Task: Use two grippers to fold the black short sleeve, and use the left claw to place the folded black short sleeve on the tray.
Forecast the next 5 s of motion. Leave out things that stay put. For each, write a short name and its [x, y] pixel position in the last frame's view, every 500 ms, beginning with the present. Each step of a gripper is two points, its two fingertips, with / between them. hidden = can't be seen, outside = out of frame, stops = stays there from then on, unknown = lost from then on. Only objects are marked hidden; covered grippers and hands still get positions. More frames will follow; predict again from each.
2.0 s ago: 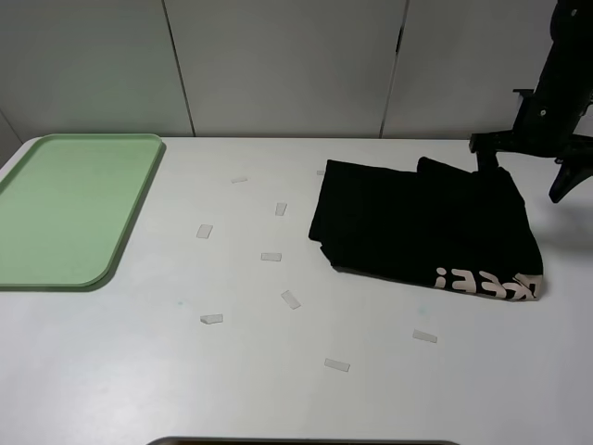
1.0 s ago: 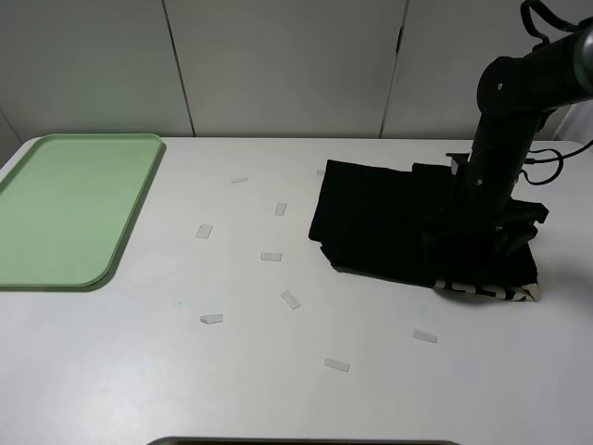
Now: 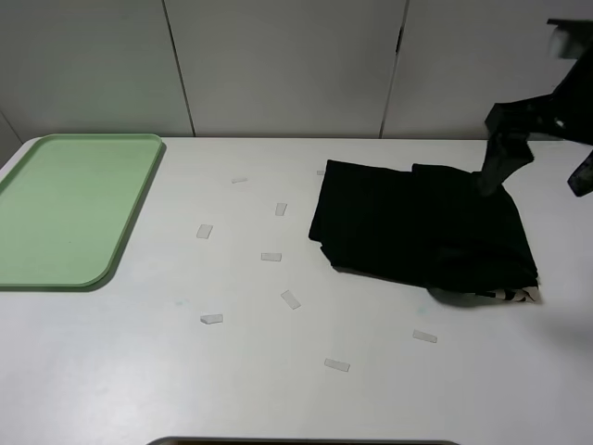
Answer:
left gripper: outside outside outside outside outside outside outside outside outside [67, 164]/[127, 162] [204, 181]/[271, 181]

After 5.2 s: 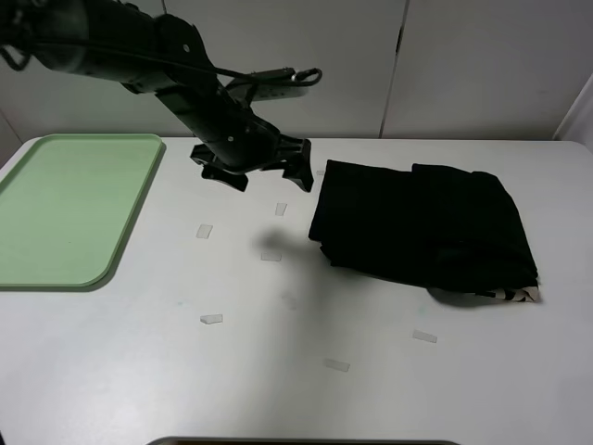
black short-sleeve shirt: [426, 229] [426, 229] [426, 229] [427, 229] [431, 231] [410, 234] [344, 240] [307, 237] [289, 238] [307, 246] [326, 255]
left gripper: [243, 191]/[309, 192] [287, 214]/[343, 207] [309, 220]/[361, 211] [325, 222]/[363, 216] [336, 229]/[343, 227] [314, 226]/[322, 224] [260, 208]/[267, 207] [232, 185]/[239, 184] [231, 179]/[238, 179] [283, 210]/[291, 211] [336, 241]/[343, 243]

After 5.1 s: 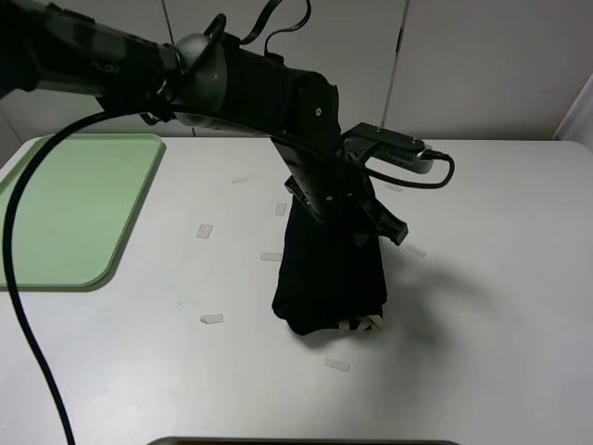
left gripper: [348, 248]/[356, 250] [344, 226]/[382, 237] [332, 215]/[397, 238] [317, 231]/[382, 258] [319, 228]/[383, 256] [301, 207]/[368, 235] [277, 219]/[348, 235] [272, 243]/[343, 243] [277, 252]/[339, 243] [300, 248]/[330, 242] [303, 246]/[319, 243]

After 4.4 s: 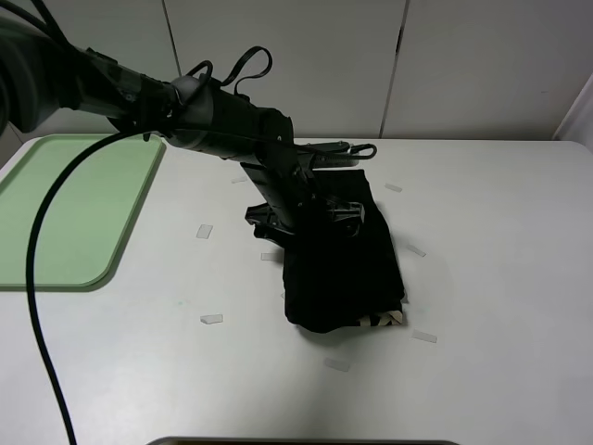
black short-sleeve shirt: [341, 253] [341, 253] [332, 253] [309, 253] [270, 244] [226, 235] [171, 220] [117, 212] [75, 202] [56, 196] [52, 201]
left gripper: [299, 248]/[332, 242] [303, 247]/[321, 243] [294, 245]/[303, 243] [266, 243]/[275, 242] [229, 229]/[237, 228] [185, 213]/[193, 212] [131, 197]/[139, 196] [75, 190]/[83, 189] [28, 184]/[37, 182] [6, 177]/[26, 175] [1, 176]/[43, 174]

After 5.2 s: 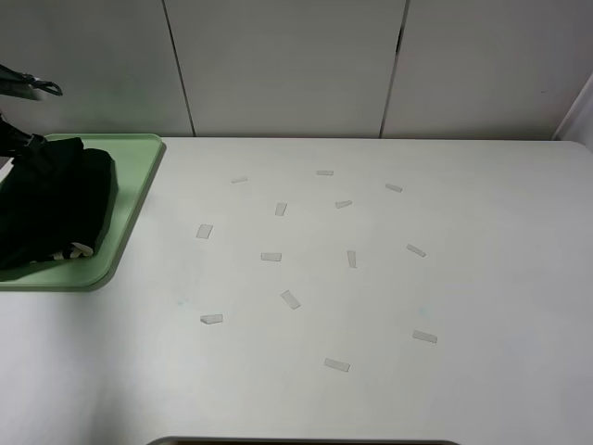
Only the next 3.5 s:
left gripper: [0, 176]/[48, 173] [0, 157]/[49, 156] outside outside outside outside outside outside

